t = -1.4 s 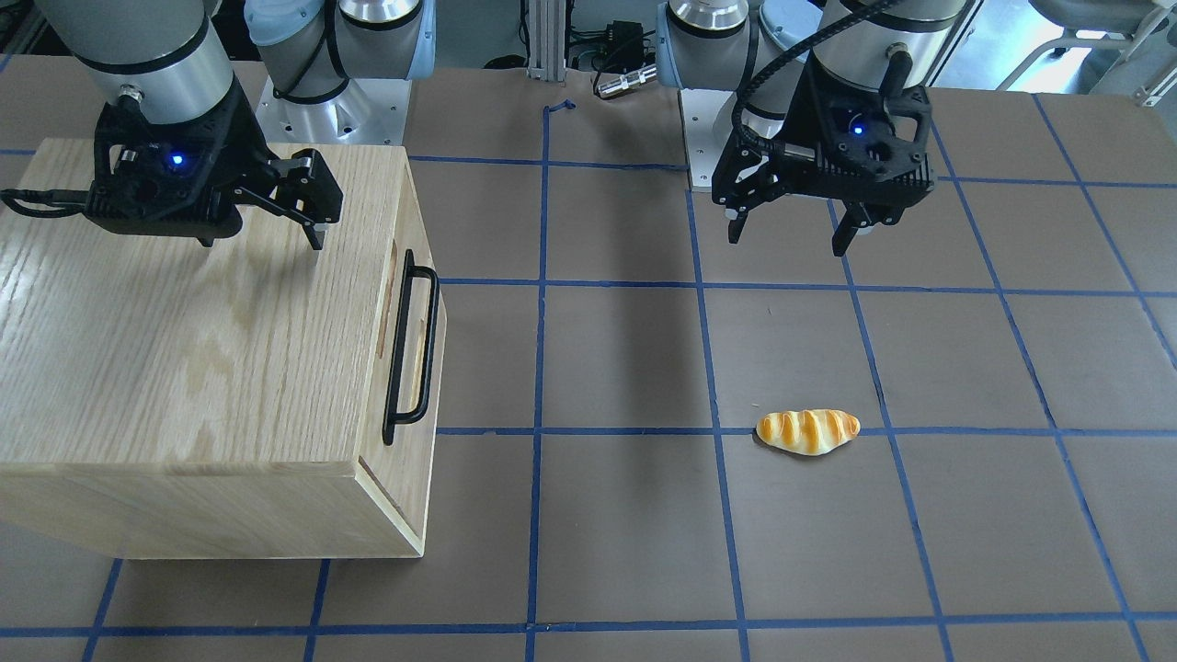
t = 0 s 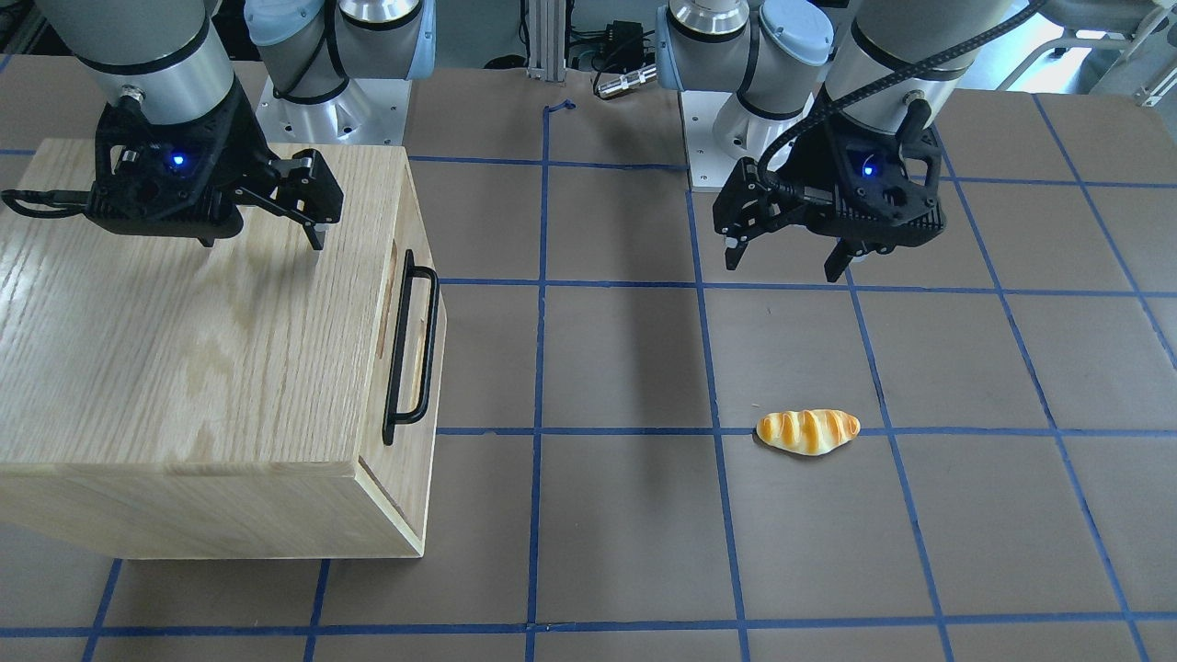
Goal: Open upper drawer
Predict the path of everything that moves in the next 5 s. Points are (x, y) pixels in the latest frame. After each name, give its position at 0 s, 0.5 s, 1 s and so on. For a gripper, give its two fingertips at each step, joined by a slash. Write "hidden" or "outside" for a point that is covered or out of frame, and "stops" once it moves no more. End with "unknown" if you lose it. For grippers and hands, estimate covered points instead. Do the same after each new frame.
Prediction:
robot's left gripper: (824, 271)/(732, 263) (734, 332)/(647, 325) (578, 353)/(496, 343) (522, 344)/(441, 331) (517, 343)/(436, 330) (514, 349)/(434, 336) (513, 349)/(434, 337) (515, 351)/(437, 338) (519, 351)/(440, 336) (533, 352)/(455, 336) (543, 352)/(466, 336)

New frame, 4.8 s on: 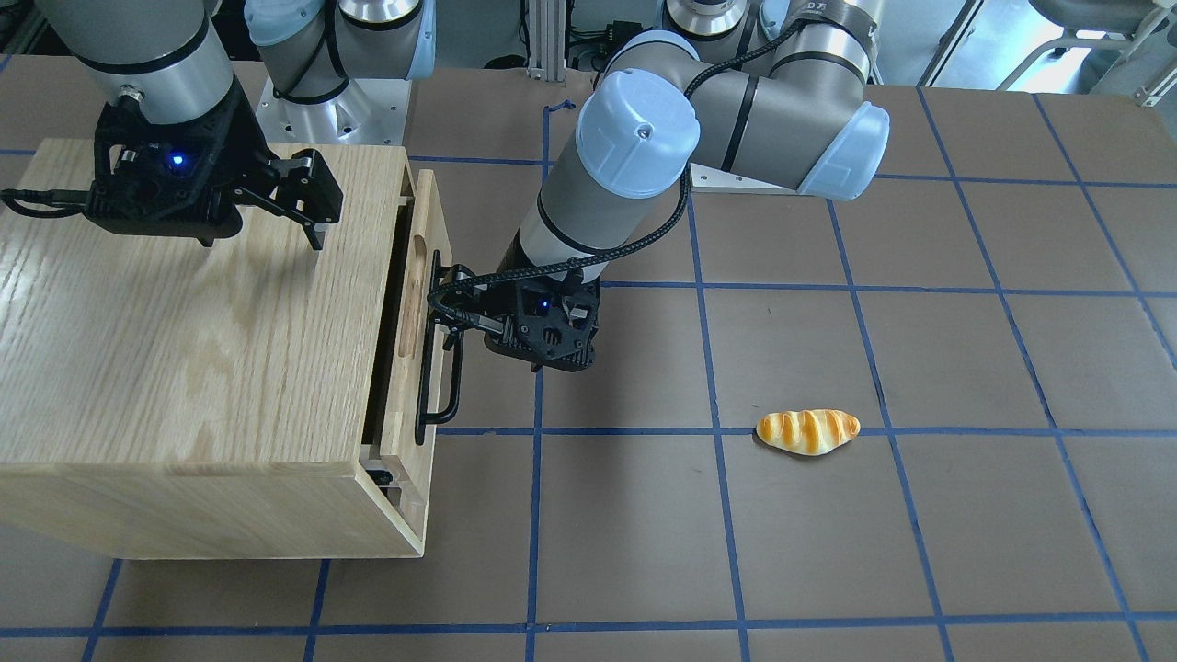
wooden upper drawer with black handle: (412, 335) (428, 336) (444, 336) (459, 336) (471, 336) (481, 336) (488, 336) stops
robot's left gripper: (538, 351)/(461, 335) (563, 353)/(487, 338) (593, 353)/(516, 341) (631, 354)/(555, 342) (665, 347)/(589, 335) (679, 343)/(604, 330) (699, 340)/(624, 327) (709, 334)/(634, 321) (724, 330)/(648, 319) (835, 264)/(746, 258) (887, 204)/(790, 202)

